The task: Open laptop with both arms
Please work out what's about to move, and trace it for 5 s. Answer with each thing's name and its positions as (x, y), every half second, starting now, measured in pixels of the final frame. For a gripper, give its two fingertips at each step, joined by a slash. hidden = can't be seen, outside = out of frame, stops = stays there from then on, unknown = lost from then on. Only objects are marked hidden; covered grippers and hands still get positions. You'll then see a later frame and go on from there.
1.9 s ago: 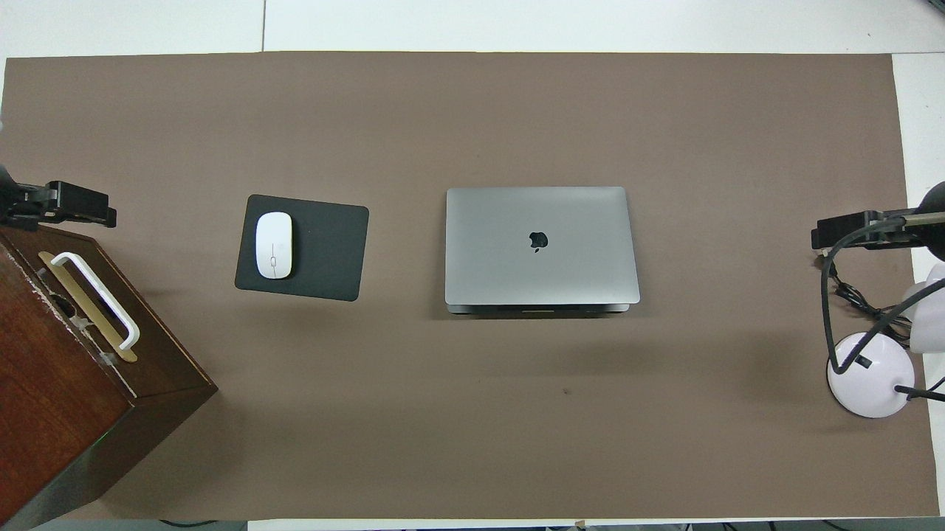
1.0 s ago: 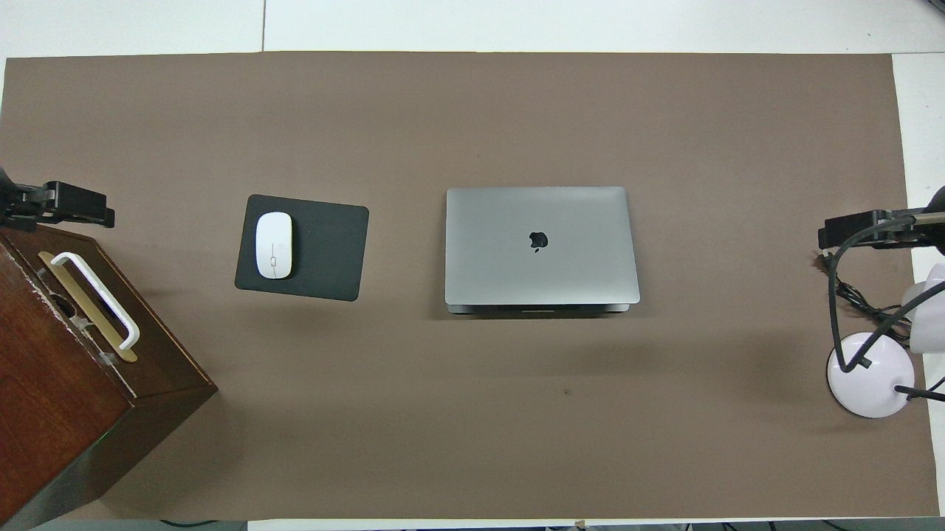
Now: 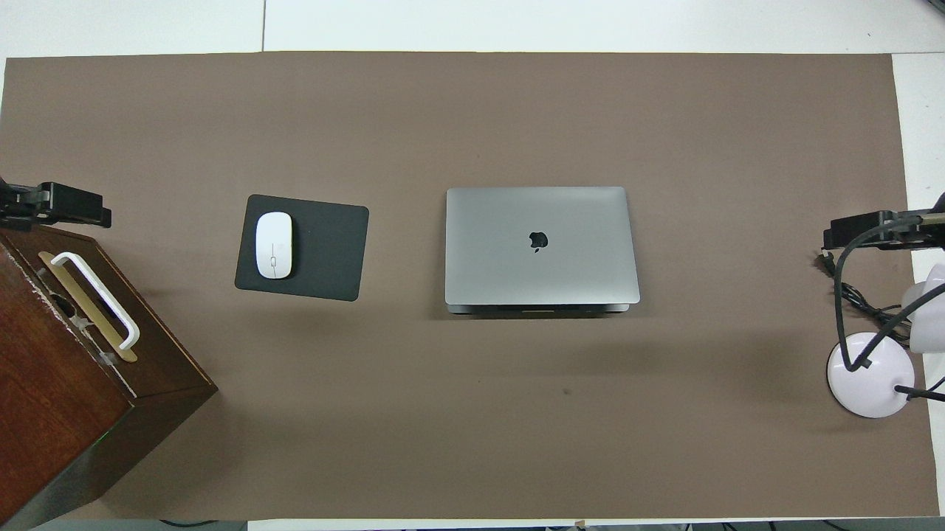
robot's left gripper: (102, 217)/(26, 222) (96, 218)/(27, 223) (69, 219)/(65, 219) (61, 191)/(60, 191) (96, 184)/(96, 184) (161, 210)/(160, 210) (219, 249)/(219, 249) (288, 266)/(287, 266) (344, 280)/(344, 280) (399, 296)/(398, 295) (427, 316)/(427, 316)
robot's right gripper: (911, 239)/(831, 238) (907, 241)/(827, 240) (881, 236)/(806, 234) (828, 242)/(767, 234) (751, 256)/(705, 240) (694, 271)/(652, 248) (652, 292)/(622, 255) (634, 303)/(602, 270) (625, 309)/(593, 278) (597, 327)/(565, 299) (579, 335)/(546, 309)

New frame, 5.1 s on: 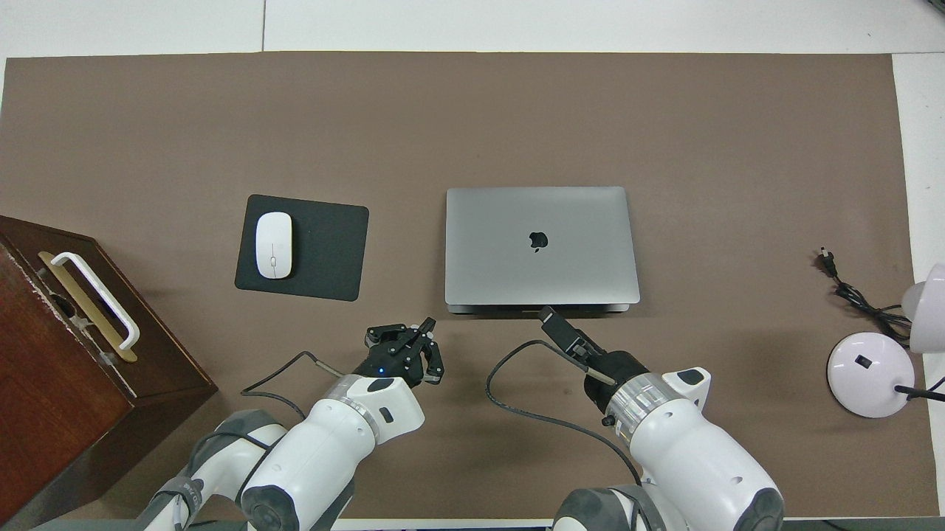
robot's left gripper: (432, 320)/(432, 319) (445, 313)/(444, 313) (452, 303)/(452, 303) (456, 294)/(455, 294) stops
robot's right gripper: (577, 337)/(544, 311) (576, 339)/(542, 312) (573, 337)/(540, 311) (569, 335)/(535, 308) (569, 336)/(535, 309) (568, 333)/(535, 305) (565, 320)/(533, 291) (567, 299)/(535, 269) (566, 298)/(534, 268) (564, 297)/(533, 266) (560, 289)/(529, 258)

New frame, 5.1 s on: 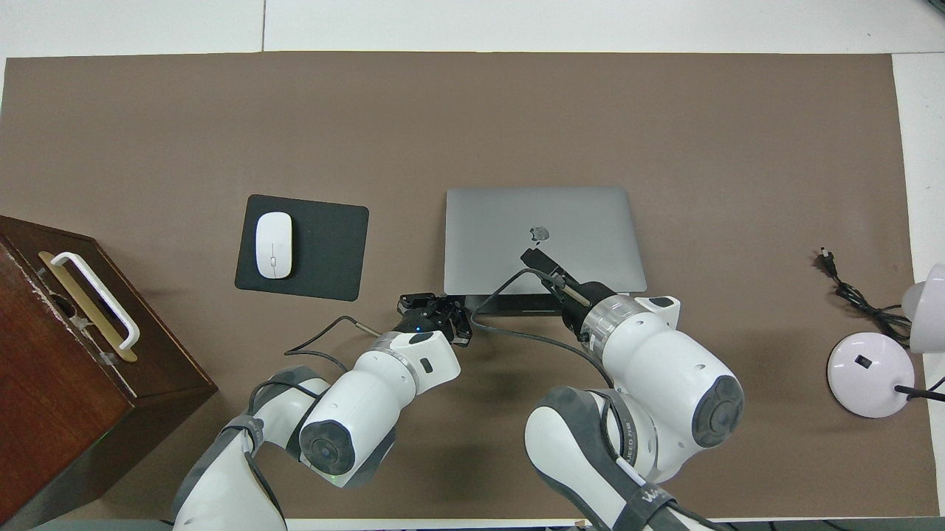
robot's right gripper: (558, 286)/(527, 255) (554, 279)/(523, 247) (547, 273)/(516, 241) (537, 264)/(506, 230) (533, 256)/(501, 222) (536, 240)/(502, 207) (536, 233)/(502, 200) (534, 207)/(501, 172) (533, 197)/(504, 157) (527, 186)/(505, 138) (524, 166)/(509, 111)

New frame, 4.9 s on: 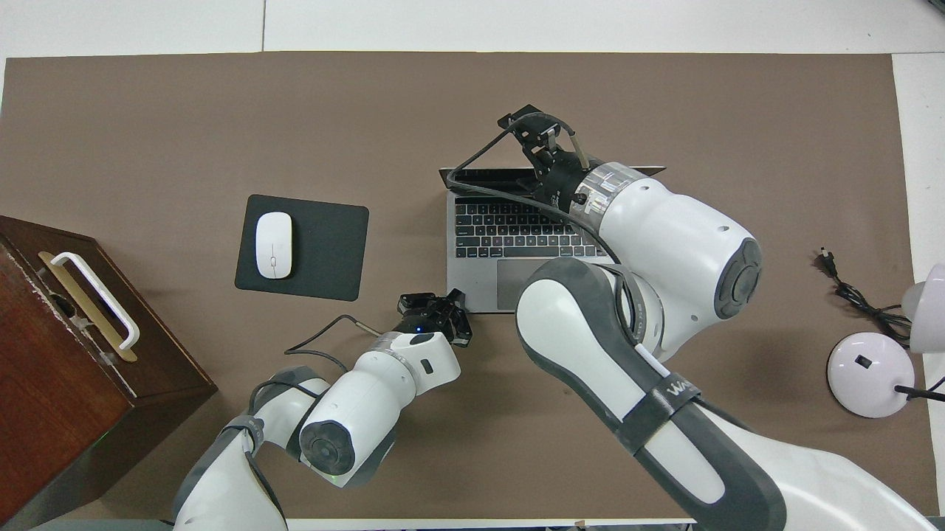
silver laptop: (542, 239) (543, 227) stops
robot's left gripper: (459, 291)/(458, 291) (459, 291)/(458, 291) (459, 291)/(458, 291) (459, 291)/(458, 291) (453, 282)/(452, 282) (453, 268)/(453, 267) (449, 259)/(449, 259) (425, 230)/(424, 230) (397, 217)/(396, 217) (332, 214)/(332, 214) (250, 228)/(249, 228)
robot's right gripper: (522, 173)/(505, 120) (534, 150)/(522, 93) (543, 136)/(533, 77) (548, 124)/(539, 62) (559, 103)/(547, 32) (621, 103)/(593, 33) (699, 112)/(645, 73) (771, 104)/(705, 94) (866, 100)/(788, 115) outside/(879, 162) outside/(867, 212)

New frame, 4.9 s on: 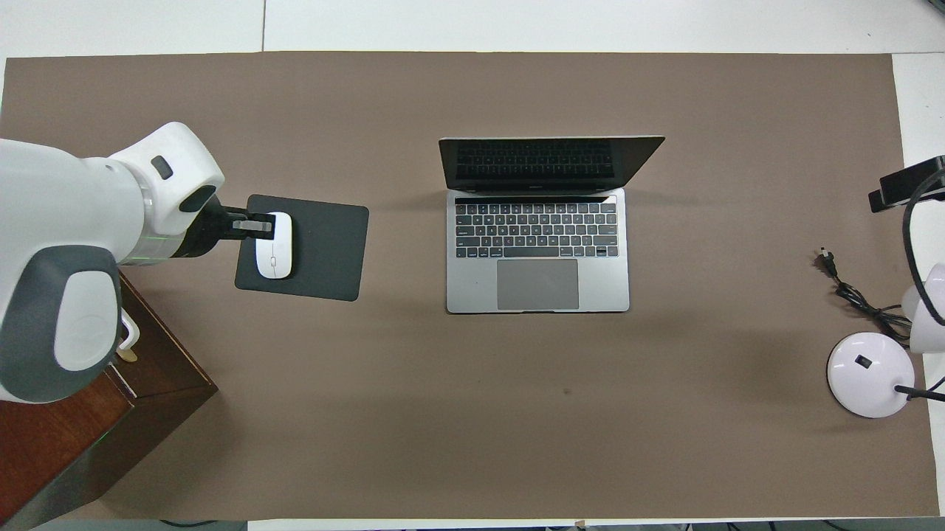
robot's left gripper: (268, 224)/(268, 224) (190, 239)/(190, 239) (110, 253)/(93, 250) (98, 260)/(30, 251) (91, 257)/(20, 248) (75, 229)/outside (99, 205)/(22, 209) (110, 230)/(33, 235) (104, 223)/(25, 227) stops
robot's right gripper: outside/(877, 201) (920, 246)/(842, 248) (886, 247)/(807, 251) (888, 244)/(809, 248) (899, 244)/(820, 246) (923, 245)/(844, 245) stops

